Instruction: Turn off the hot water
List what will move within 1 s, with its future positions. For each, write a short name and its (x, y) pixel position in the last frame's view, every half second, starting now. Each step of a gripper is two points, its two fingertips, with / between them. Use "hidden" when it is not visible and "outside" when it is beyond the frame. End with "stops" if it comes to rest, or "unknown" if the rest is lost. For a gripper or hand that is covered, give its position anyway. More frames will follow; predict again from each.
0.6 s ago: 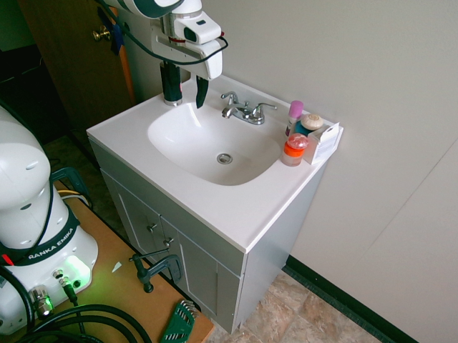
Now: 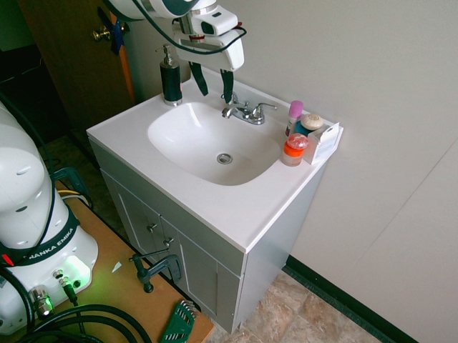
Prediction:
gripper: (224, 99)/(204, 92) (243, 94)/(224, 93) (242, 96)/(224, 95)

